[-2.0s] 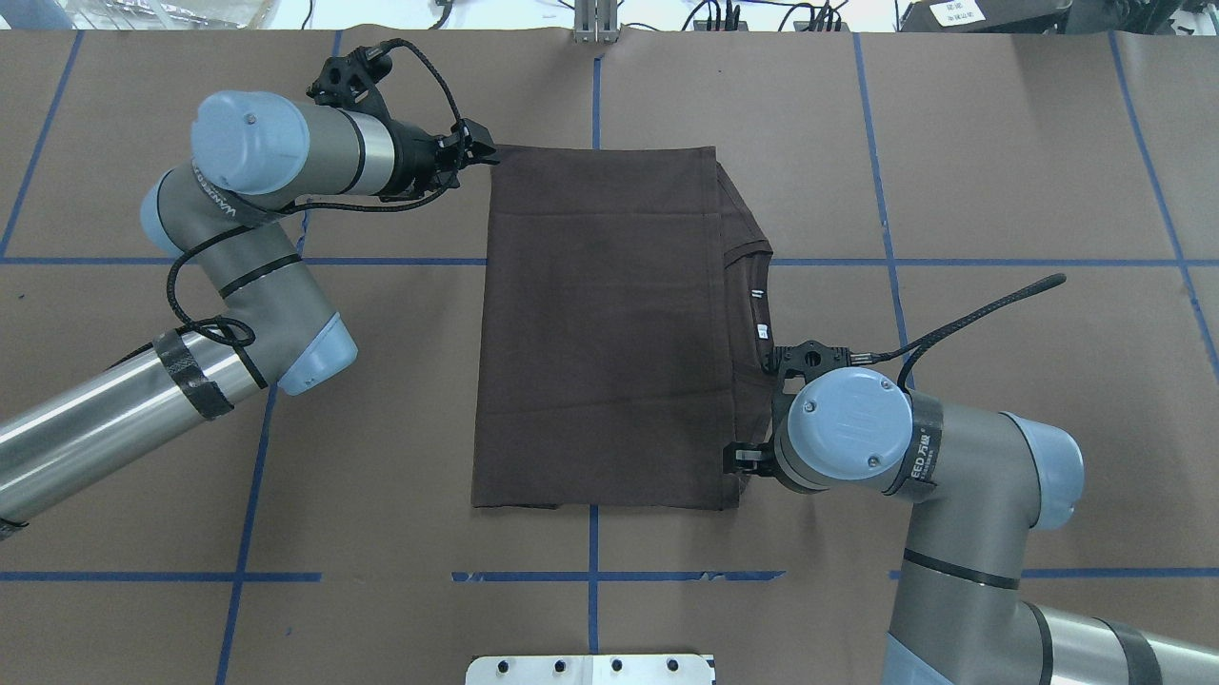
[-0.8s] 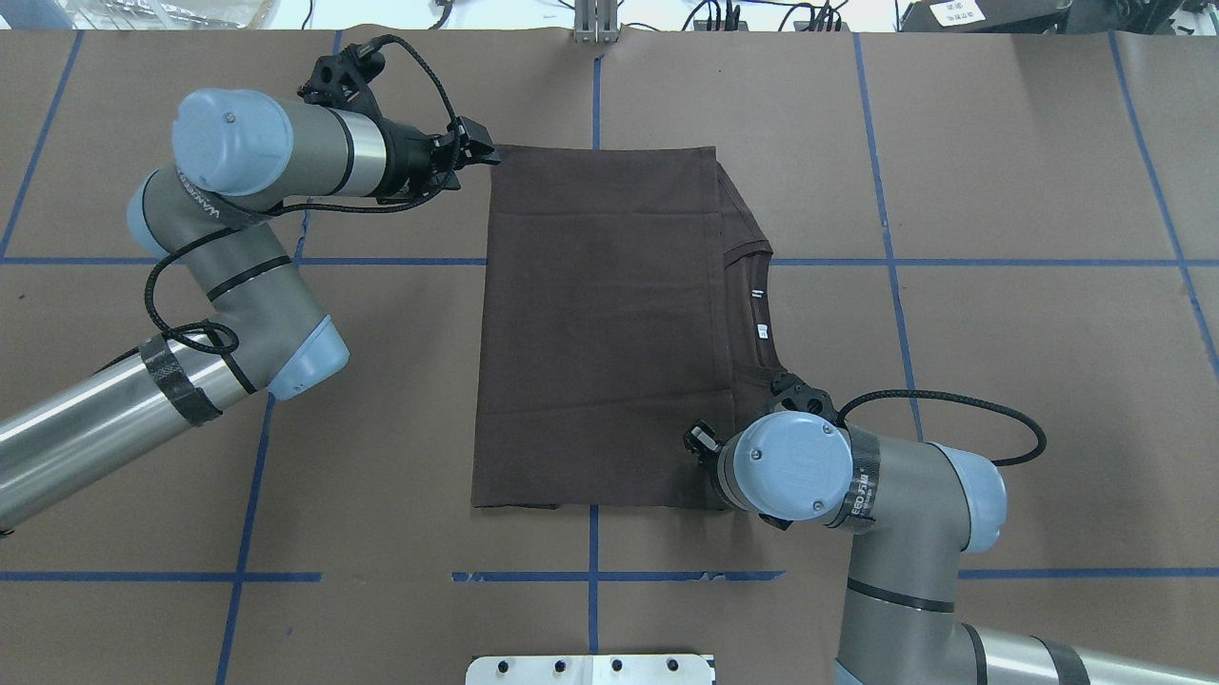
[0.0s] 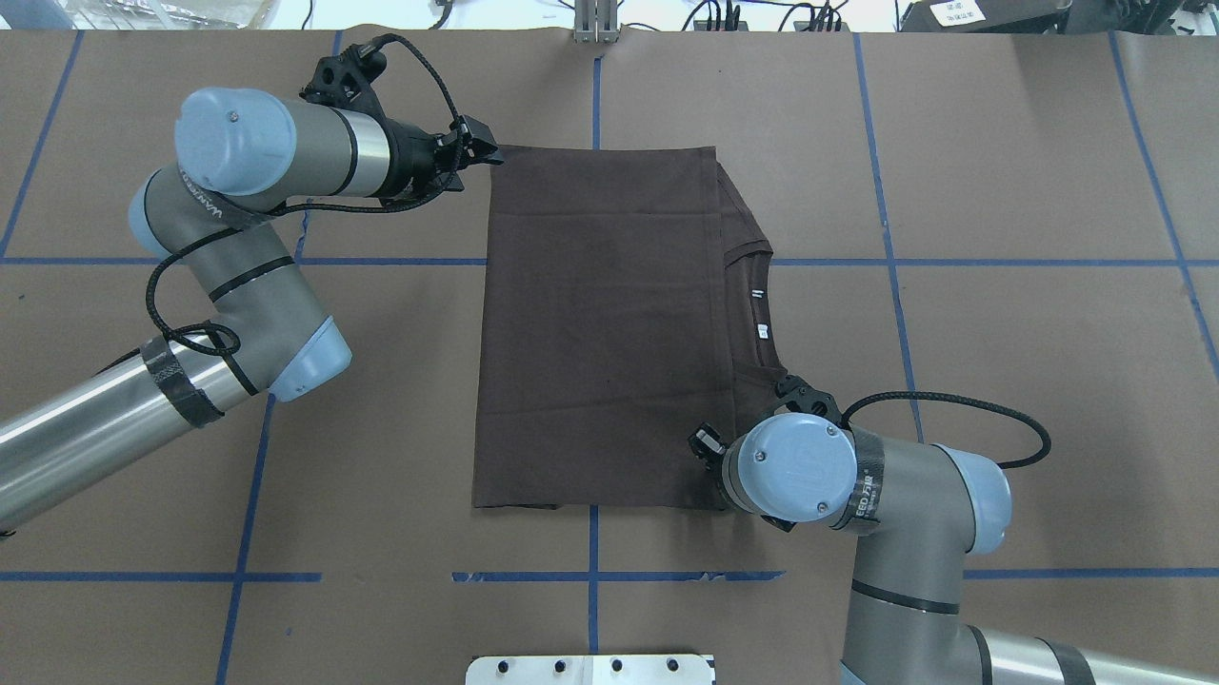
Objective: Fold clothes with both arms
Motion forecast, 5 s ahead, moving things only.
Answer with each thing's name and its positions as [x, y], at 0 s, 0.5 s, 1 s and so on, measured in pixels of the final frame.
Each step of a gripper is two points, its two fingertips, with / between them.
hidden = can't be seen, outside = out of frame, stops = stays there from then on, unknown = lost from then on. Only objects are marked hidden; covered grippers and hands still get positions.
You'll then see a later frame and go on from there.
dark brown T-shirt: [615, 329] [615, 329] [617, 331] [622, 338] [623, 341] [623, 342] [623, 342] [623, 342] [623, 342] [622, 355] [615, 389]
robot's left gripper: [462, 181]/[498, 156] [461, 182]/[498, 157] [461, 182]/[498, 157] [461, 183]/[497, 158] [464, 244]/[499, 215] [461, 410]/[502, 382] [458, 478]/[499, 452] [465, 511]/[505, 488] [480, 512]/[498, 502] [492, 505]/[494, 504] [478, 554]/[479, 553]
robot's right gripper: [717, 466]/[748, 495] [722, 468]/[751, 495] [724, 472]/[748, 494] [730, 483]/[733, 486] [729, 482]/[732, 485] [727, 481]/[731, 484] [727, 481]/[731, 484] [726, 481]/[730, 484] [727, 481]/[730, 484] [726, 482]/[729, 485] [723, 516]/[727, 519]

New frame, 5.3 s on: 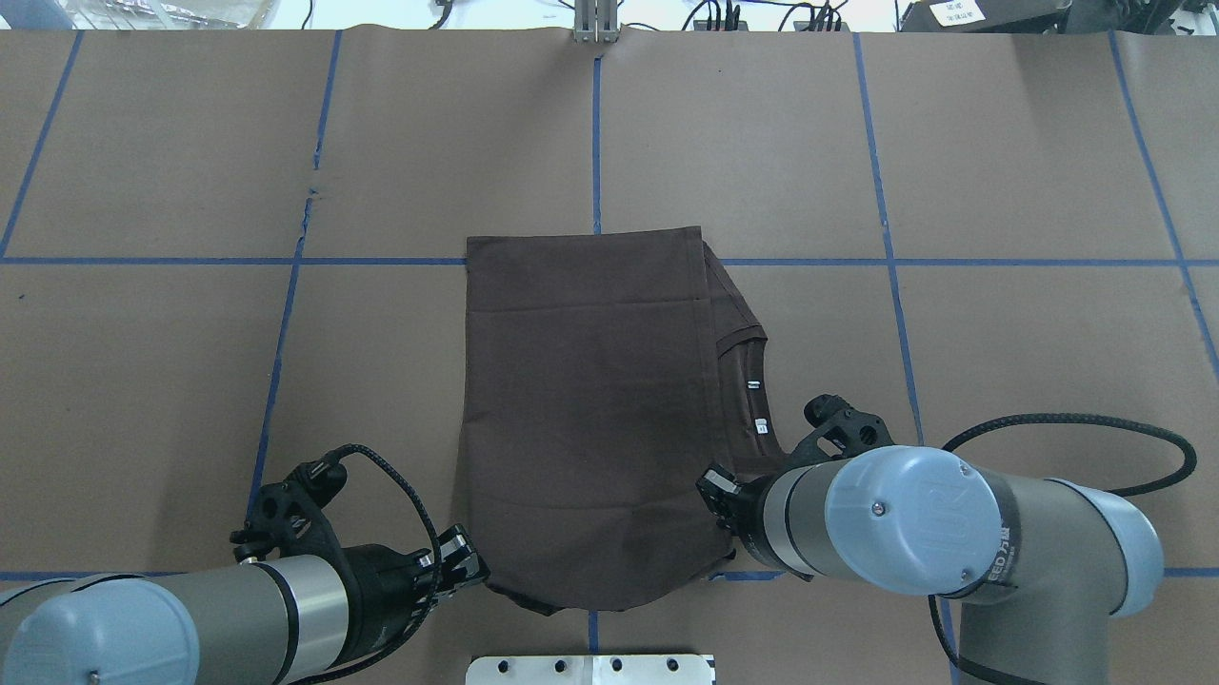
dark brown T-shirt: [608, 417] [609, 365] [615, 340] [613, 330] [604, 308] stops
robot's left gripper: [483, 560]/[485, 558] [506, 410]/[508, 409] [482, 315]/[483, 314] [479, 260]/[480, 259] [454, 190]/[475, 180] [420, 173]/[481, 147] [315, 179]/[381, 172] outside/[36, 117] outside outside outside
robot's right gripper: [727, 517]/[730, 520] [727, 416]/[730, 420] [716, 343]/[719, 346] [705, 299]/[708, 302] [680, 193]/[692, 206] [689, 115]/[733, 164] [840, 147]/[896, 184] [1119, 137]/[1194, 145] outside outside outside

